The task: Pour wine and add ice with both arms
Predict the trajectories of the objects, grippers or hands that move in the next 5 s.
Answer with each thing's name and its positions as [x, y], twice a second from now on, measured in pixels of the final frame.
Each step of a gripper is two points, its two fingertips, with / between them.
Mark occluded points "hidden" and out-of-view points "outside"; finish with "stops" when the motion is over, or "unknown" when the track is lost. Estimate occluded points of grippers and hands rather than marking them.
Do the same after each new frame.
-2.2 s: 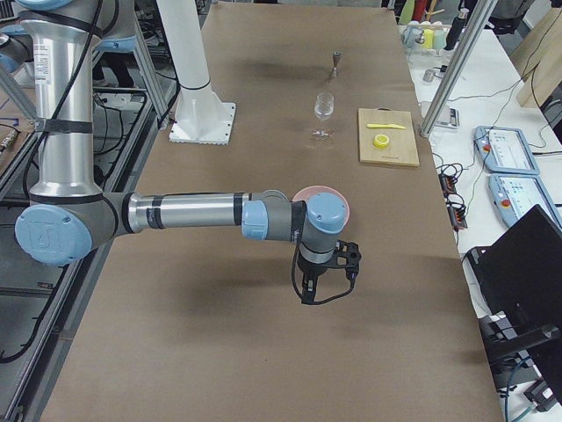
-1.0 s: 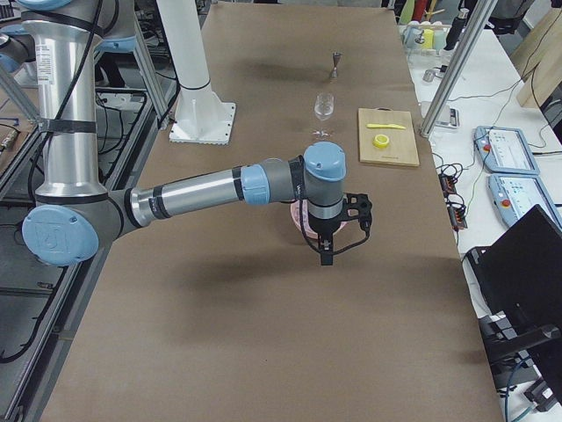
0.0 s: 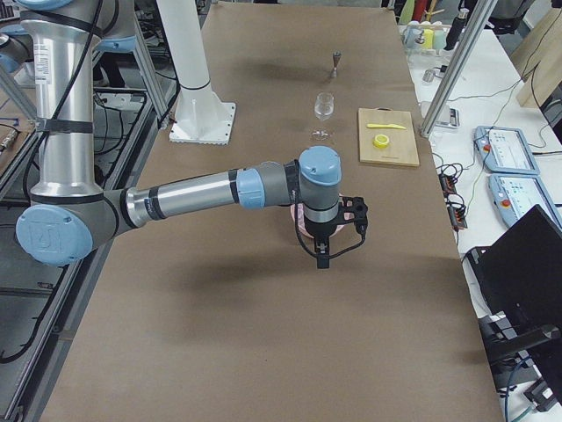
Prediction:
robot's left gripper: outside outside [338, 1]/[334, 6] [335, 22]/[333, 27] [332, 33]/[333, 40] [334, 38]/[337, 46] [337, 42]/[341, 50] [337, 48]/[341, 56] [336, 54]/[340, 62] [335, 58]/[339, 68] [334, 61]/[338, 71]

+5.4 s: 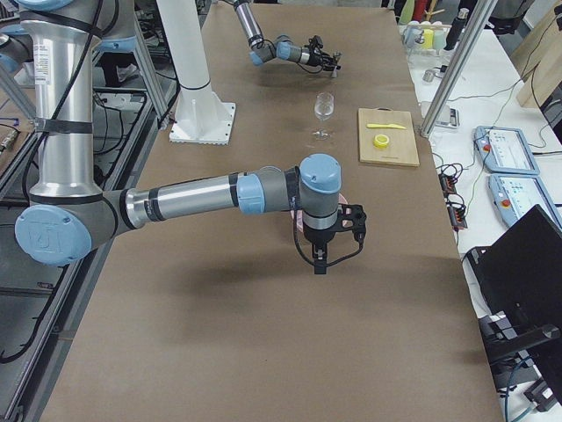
steel jigger: [335, 65] [335, 65] [332, 68] [327, 72] [322, 76] [316, 80] [312, 82] [310, 82] [312, 83] [315, 84] [318, 84]
robot's left gripper: [335, 63]/[338, 70] [337, 66]/[338, 68] [338, 65]/[339, 68] [335, 72]/[334, 75] [328, 82]/[325, 85] [319, 86]/[315, 88] [316, 90]/[312, 92] [314, 89]/[309, 91] [315, 91]/[310, 94] stops

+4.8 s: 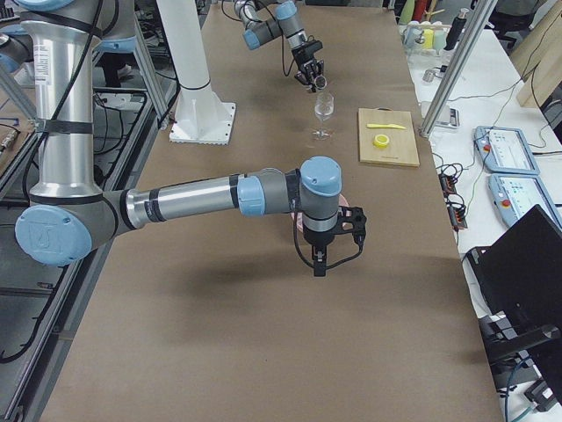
steel jigger: [317, 84] [319, 84] [320, 84] [321, 83] stops
robot's left gripper: [319, 92]/[314, 95] [319, 92]/[315, 95] [319, 91]/[315, 94] [320, 90]/[315, 93] [322, 88]/[317, 91] [323, 87]/[319, 90] stops

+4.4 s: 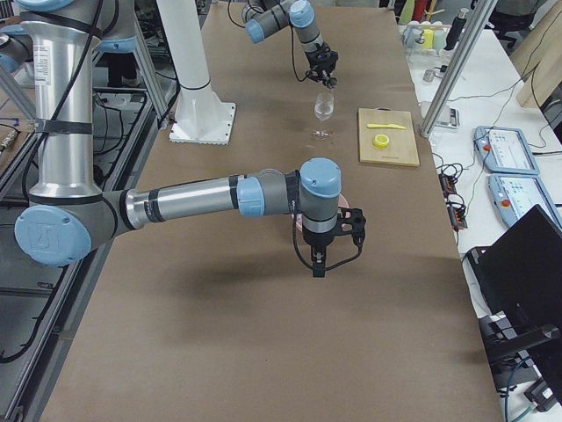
steel jigger: [329, 83] [325, 83] [321, 83] [320, 84] [320, 85] [321, 85] [326, 78] [332, 72] [334, 61] [334, 46] [334, 45]
robot's left gripper: [328, 83]/[324, 87] [325, 83]/[320, 87] [321, 83]/[316, 87] [320, 82]/[315, 86] [320, 82]/[315, 85] [323, 87]/[318, 90] [330, 85]/[325, 88] [333, 77]/[329, 80] [332, 67]/[329, 70] [335, 52]/[333, 54] [342, 38]/[342, 40]

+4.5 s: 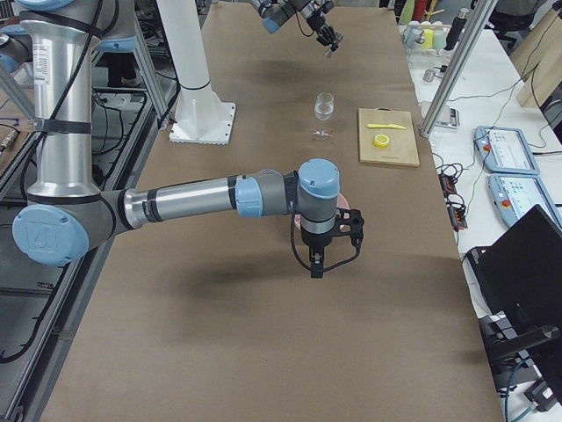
steel jigger: [334, 46] [334, 45] [334, 45] [335, 45] [334, 48] [333, 51] [331, 54] stops
robot's left gripper: [335, 51]/[333, 53] [342, 38]/[342, 40] [337, 42]/[338, 44] [335, 48]/[336, 50] [336, 50]/[337, 53] [334, 53]/[335, 55] [332, 56]/[333, 58] [330, 56]/[332, 61] [327, 53]/[330, 62] [326, 49]/[329, 59] [325, 40]/[327, 50]

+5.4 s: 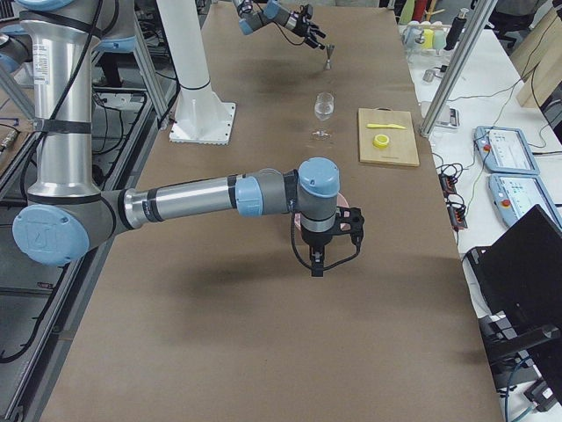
robot's left gripper: [324, 40]/[323, 50] [322, 38]/[318, 50] [326, 23]/[320, 35] [326, 7]/[318, 18] outside/[315, 1] outside outside stops
robot's right gripper: [316, 245]/[317, 274] [316, 245]/[317, 274] [316, 245]/[317, 274] [316, 245]/[317, 274] [316, 245]/[316, 274] [316, 245]/[317, 274] [317, 243]/[318, 272] [322, 235]/[325, 264] [333, 205]/[338, 229] [328, 193]/[330, 214] [325, 193]/[326, 212]

